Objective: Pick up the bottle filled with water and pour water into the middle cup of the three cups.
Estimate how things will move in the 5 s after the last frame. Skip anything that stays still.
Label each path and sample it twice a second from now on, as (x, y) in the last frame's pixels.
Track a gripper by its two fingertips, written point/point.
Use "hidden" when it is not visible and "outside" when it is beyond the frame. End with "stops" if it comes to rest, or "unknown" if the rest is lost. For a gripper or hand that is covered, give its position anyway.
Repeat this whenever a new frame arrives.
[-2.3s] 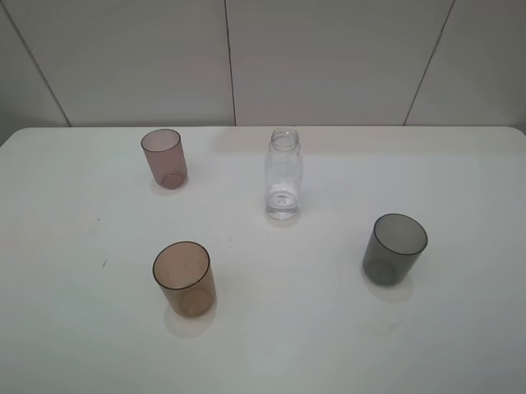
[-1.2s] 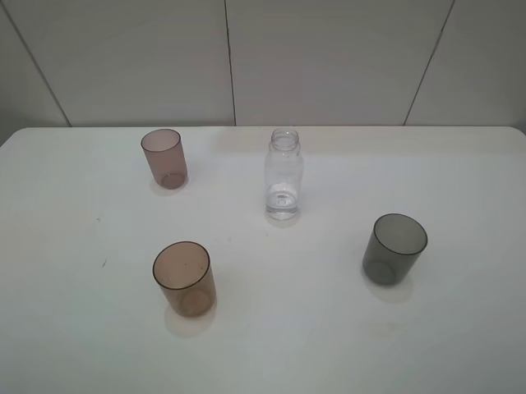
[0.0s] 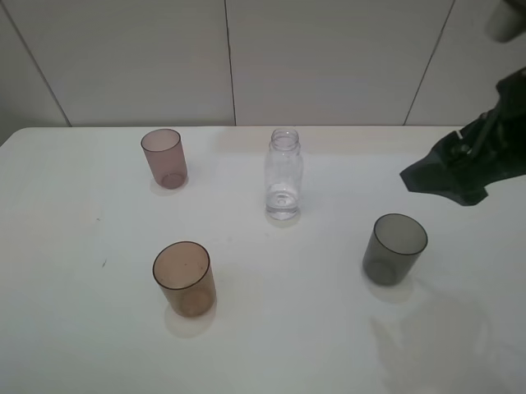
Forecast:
black robot gripper: (401, 175)/(406, 170) (355, 179)/(371, 169) (309, 184)/(337, 168) (274, 189)/(311, 169) (270, 195)/(309, 175) (260, 195)/(304, 173) (257, 191)/(304, 170) (257, 186)/(305, 166) (258, 179)/(307, 163) (254, 180)/(304, 163) (252, 174)/(302, 159)

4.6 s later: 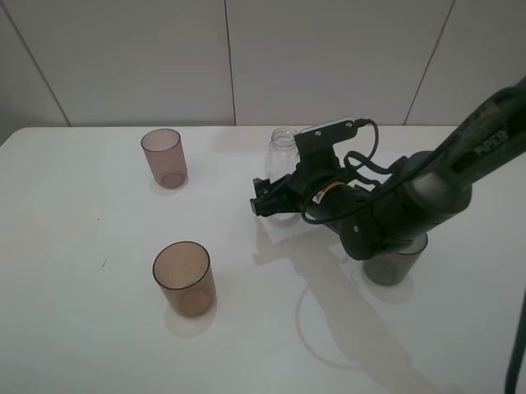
clear plastic bottle: (284, 175) (284, 175) (284, 175) (280, 173) (271, 170) (262, 166) (251, 172) (236, 190) (226, 197) (218, 196) (218, 192)
black robot gripper: (254, 181)/(304, 163) (252, 173)/(302, 158) (253, 175)/(302, 159) (251, 178)/(297, 157) (247, 183)/(285, 151) (243, 189)/(272, 145) (239, 201)/(256, 146) (235, 218)/(234, 159) (230, 222)/(214, 168) (225, 220)/(196, 170) (226, 215)/(194, 168)

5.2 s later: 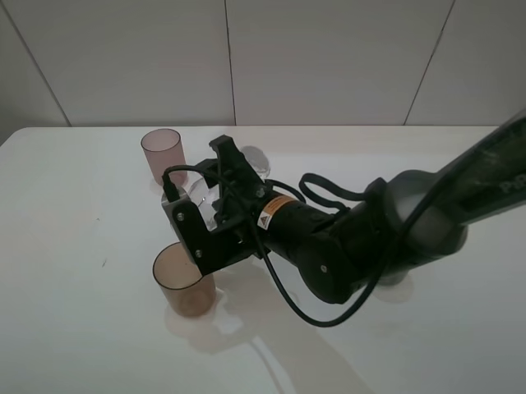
clear plastic bottle: (219, 190) (219, 184) (219, 181) (213, 181) (213, 177) (213, 175) (213, 173) (213, 172) (209, 174) (205, 176) (201, 178)
black robot gripper: (228, 213)/(196, 167) (230, 205)/(194, 162) (232, 201)/(195, 158) (227, 199)/(186, 158) (228, 195)/(186, 154) (228, 192)/(185, 152) (229, 189)/(185, 150) (229, 189)/(185, 150) (227, 189)/(180, 153) (224, 189)/(174, 157) (222, 189)/(168, 160)

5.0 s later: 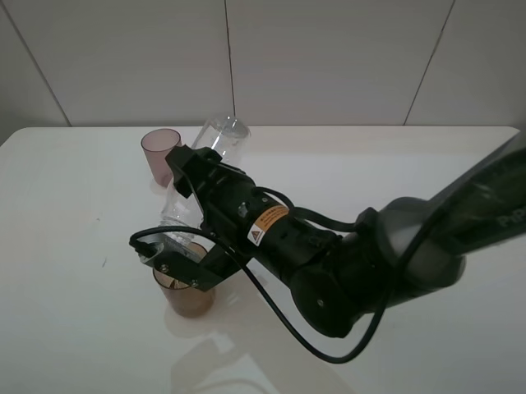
clear plastic bottle: (201, 178) (200, 170) (198, 171) (201, 181) (236, 171) (282, 133) (299, 134) (302, 162) (303, 170) (305, 175) (306, 181)
black robot gripper: (222, 189)/(168, 160) (222, 181)/(165, 156) (221, 181)/(163, 158) (218, 198)/(169, 163) (225, 197)/(228, 147) (252, 149)/(294, 121) (268, 140)/(314, 129) (273, 164)/(317, 155) (274, 172)/(318, 163) (273, 168)/(319, 156) (271, 162)/(321, 148)

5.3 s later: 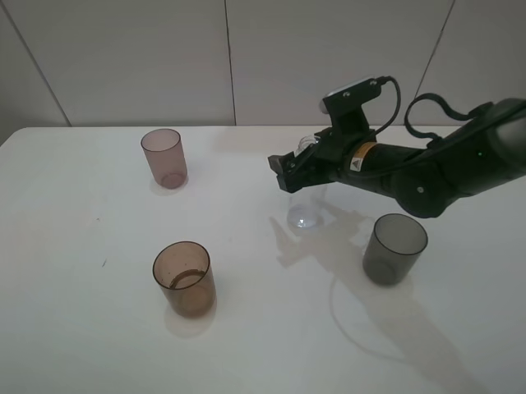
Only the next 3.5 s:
black robot gripper: (270, 159)/(321, 143) (335, 135)/(371, 121) (374, 120)/(400, 108) outside outside outside outside outside

